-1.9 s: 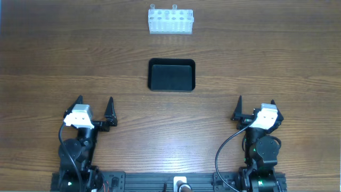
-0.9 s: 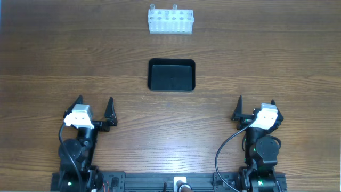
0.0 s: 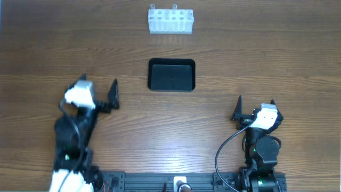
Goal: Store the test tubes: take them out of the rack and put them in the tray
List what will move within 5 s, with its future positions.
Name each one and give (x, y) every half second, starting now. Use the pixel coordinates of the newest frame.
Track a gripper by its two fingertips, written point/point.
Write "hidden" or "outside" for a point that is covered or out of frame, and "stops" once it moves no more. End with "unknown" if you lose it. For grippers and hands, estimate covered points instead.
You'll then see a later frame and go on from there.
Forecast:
robot's left gripper: (86, 75)/(115, 79) (117, 20)/(145, 25) (134, 4)/(159, 8) (138, 7)/(160, 10) (141, 7)/(160, 9) (146, 5)/(161, 7) (150, 6)/(159, 7) (153, 5)/(157, 6) (153, 5)/(156, 5) outside (151, 16)/(154, 16)

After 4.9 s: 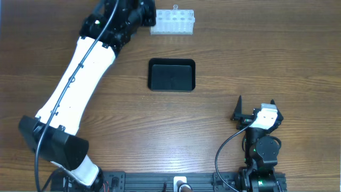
robot's left gripper: (147, 6)/(150, 6) (159, 50)/(162, 50) (156, 60)/(158, 60) (151, 61)/(163, 61) (153, 15)/(173, 14) (156, 9)/(175, 11) (159, 6)/(176, 7) (164, 10)/(175, 10) (167, 10)/(171, 10) (168, 9)/(171, 9) outside

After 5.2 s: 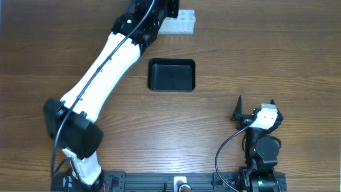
clear test tube: hidden (166, 58) (164, 67) (162, 75) (164, 77) stops
robot's left gripper: outside (164, 45)/(167, 46) (162, 56)/(165, 56) (158, 60)/(166, 60) (137, 31)/(164, 30) (75, 61)/(106, 60) (81, 86)/(110, 89) (89, 96)/(116, 99) (84, 96)/(111, 97) stops

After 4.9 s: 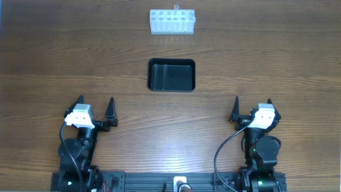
robot's right gripper: (238, 97)/(268, 100) (245, 84)/(275, 89) (204, 27)/(234, 23) (168, 6)/(194, 4) (157, 1)/outside (159, 4)/(182, 4) (162, 6)/(182, 5) (168, 6)/(180, 6) (171, 6)/(177, 6) (173, 7)/(176, 6) (174, 6)/(176, 6)

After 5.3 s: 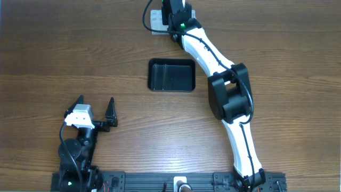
clear test tube: hidden hidden (184, 40) (177, 64) (172, 73) (170, 76) stops
robot's right gripper: (174, 5)/(176, 5) outside (184, 29)/(186, 30) (177, 52)/(179, 53) (170, 61)/(172, 61) (170, 64)/(173, 65) (166, 64)/(179, 65) (167, 17)/(191, 18) (189, 8)/(213, 9) (187, 8)/(207, 8) (185, 12)/(200, 11)

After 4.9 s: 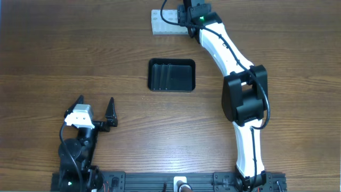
clear test tube: hidden hidden hidden hidden hidden hidden (177, 73) (180, 75) (183, 78) stops
robot's right gripper: (184, 11)/(201, 10) (189, 12)/(195, 12) (191, 12)/(193, 12) (191, 11)/(193, 11) outside (177, 52)/(179, 52) (178, 62)/(179, 62) (179, 66)/(183, 66) (176, 59)/(189, 60) outside (243, 58)/(278, 59)

